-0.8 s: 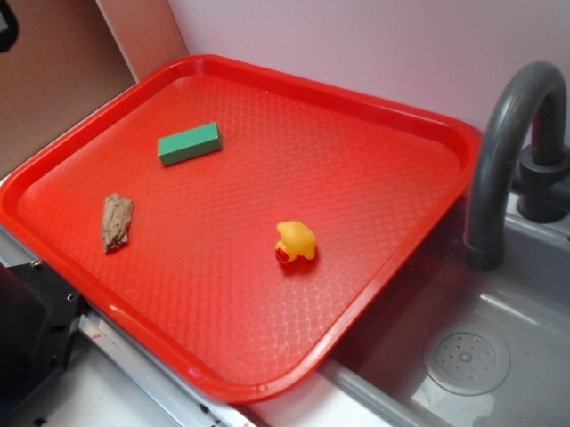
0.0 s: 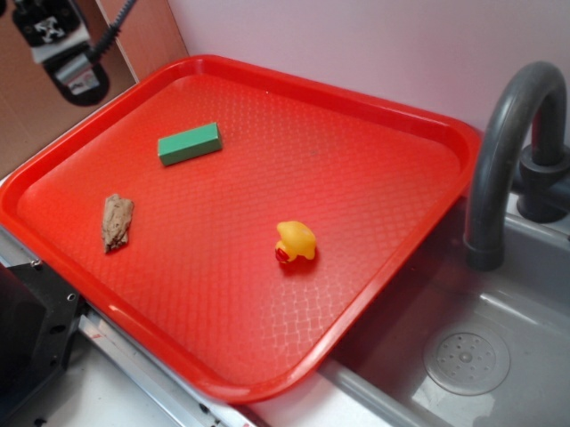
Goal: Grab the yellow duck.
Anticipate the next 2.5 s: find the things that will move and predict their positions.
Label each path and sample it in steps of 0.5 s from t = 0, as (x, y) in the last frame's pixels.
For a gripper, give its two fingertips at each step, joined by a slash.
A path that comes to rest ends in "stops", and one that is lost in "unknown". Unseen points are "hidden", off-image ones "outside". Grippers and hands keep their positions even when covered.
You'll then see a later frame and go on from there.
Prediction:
yellow rubber duck: (295, 242) (295, 242) (295, 242) hidden hidden (275, 242)
robot's right gripper: (75, 37)/(96, 75) (201, 97)/(215, 144) (271, 163)/(280, 215) (300, 200)/(308, 254) (309, 231)/(316, 279) (306, 231)/(314, 272)

